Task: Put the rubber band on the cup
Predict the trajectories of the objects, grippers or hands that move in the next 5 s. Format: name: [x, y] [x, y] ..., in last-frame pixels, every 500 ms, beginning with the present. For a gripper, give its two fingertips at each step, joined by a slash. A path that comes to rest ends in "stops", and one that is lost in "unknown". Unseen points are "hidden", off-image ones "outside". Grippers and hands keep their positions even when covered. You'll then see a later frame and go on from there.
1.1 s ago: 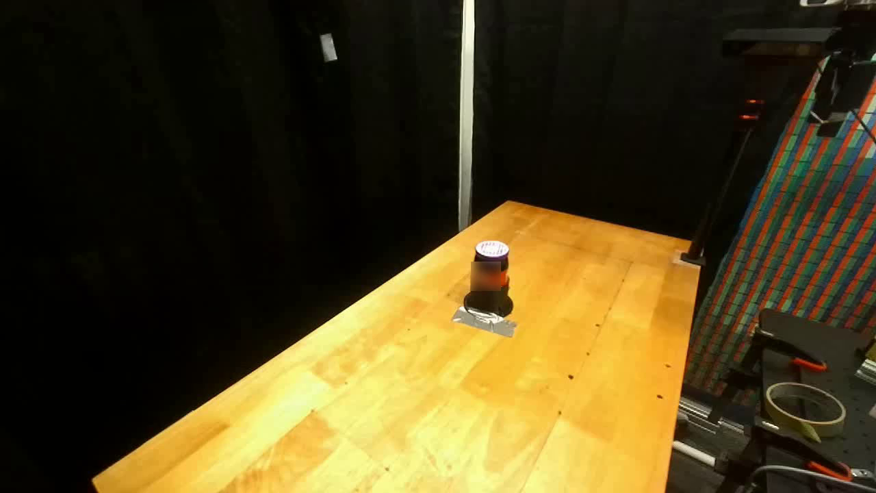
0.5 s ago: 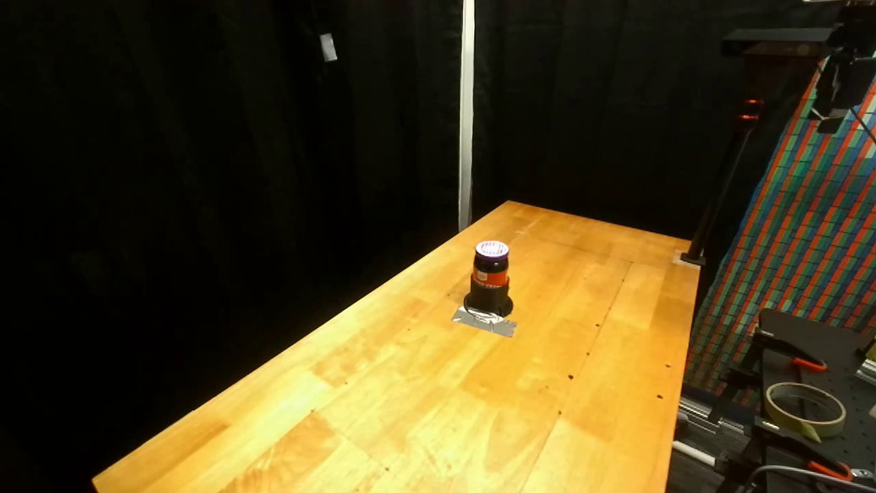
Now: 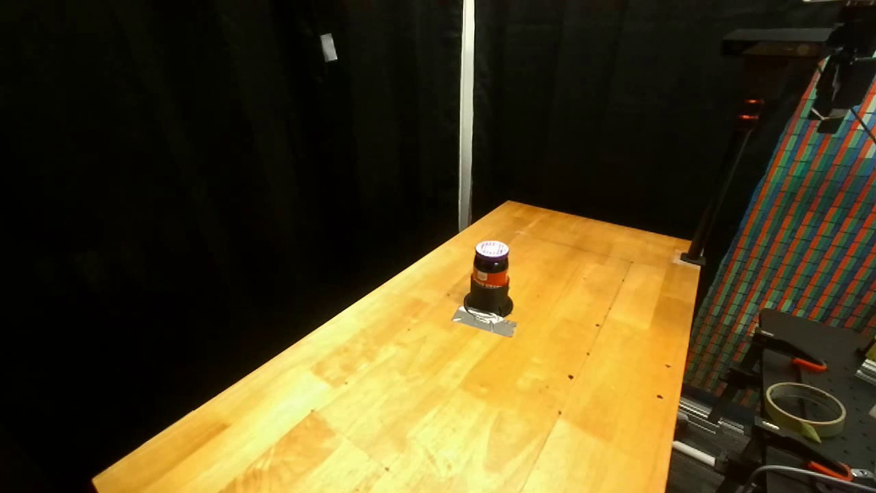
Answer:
thin rubber band: [823, 115] [802, 121] [724, 151] [621, 176] [551, 204] [496, 229] [483, 238] [478, 246] [478, 254] [479, 256] [486, 257]
gripper: [816, 118]/[826, 131] [796, 122]/[810, 136] [717, 152]/[731, 169] [620, 173]/[620, 195] [551, 198]/[544, 220] [503, 218]/[491, 239] [490, 228]/[476, 249] [486, 236]/[471, 256] [485, 243]/[471, 264] [487, 247]/[473, 268] [499, 252]/[485, 272]

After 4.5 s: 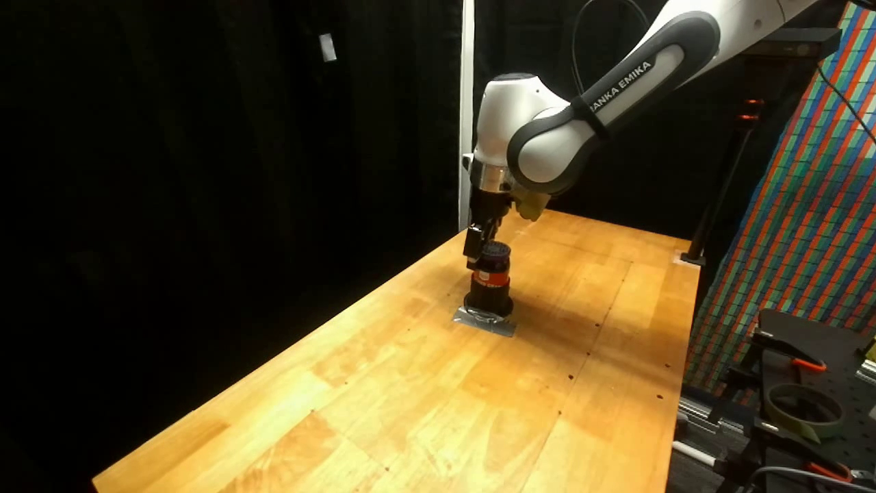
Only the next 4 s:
thin rubber band: [479, 256] [485, 257] [491, 257] [499, 254] [506, 258] [511, 260] [513, 260] [513, 259] [499, 260]
gripper: [487, 246]/[473, 267] [498, 252]/[484, 272] [507, 252]/[493, 271] [522, 250]/[507, 266] [540, 258]/[526, 272] [543, 266]/[536, 275] [542, 265]/[542, 265] [541, 264]/[541, 264] [546, 255]/[546, 255]

